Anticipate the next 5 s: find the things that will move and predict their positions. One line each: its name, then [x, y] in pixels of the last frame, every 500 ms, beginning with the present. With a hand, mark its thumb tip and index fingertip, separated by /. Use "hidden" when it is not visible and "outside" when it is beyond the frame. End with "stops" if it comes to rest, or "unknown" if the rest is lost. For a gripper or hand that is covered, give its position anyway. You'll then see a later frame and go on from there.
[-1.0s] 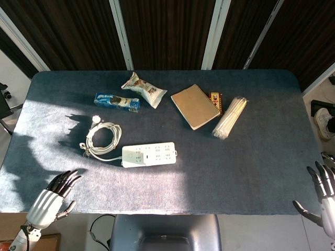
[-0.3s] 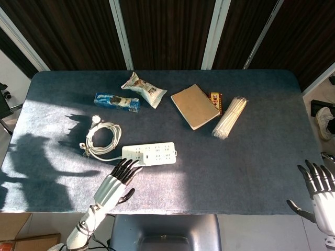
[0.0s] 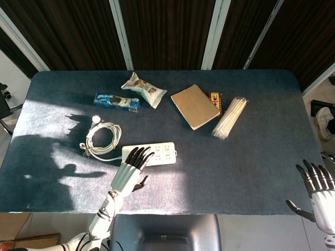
white charger plug: [147, 156] [147, 156] [147, 156] [147, 156] [148, 158] [147, 158] [146, 159] [146, 160] [145, 161] [140, 156] [106, 162]
left robot hand: [148, 176]/[154, 153] [153, 173]/[160, 151] [150, 167]/[157, 145] [151, 166]/[156, 147] [152, 167]/[158, 153] [152, 167]/[157, 154] [151, 167]/[155, 154] [151, 167]/[154, 154] [151, 167]/[153, 155] [146, 163]/[148, 147] [112, 170]/[115, 152]
right robot hand: [287, 200]/[296, 165] [284, 203]/[292, 167] [285, 204]/[293, 168] [284, 205]/[291, 168] [259, 184]/[251, 158] [214, 171]/[199, 152] [190, 169]/[175, 153] [178, 171]/[163, 155] [177, 172]/[163, 156] [180, 170]/[165, 154] [205, 166]/[190, 147]

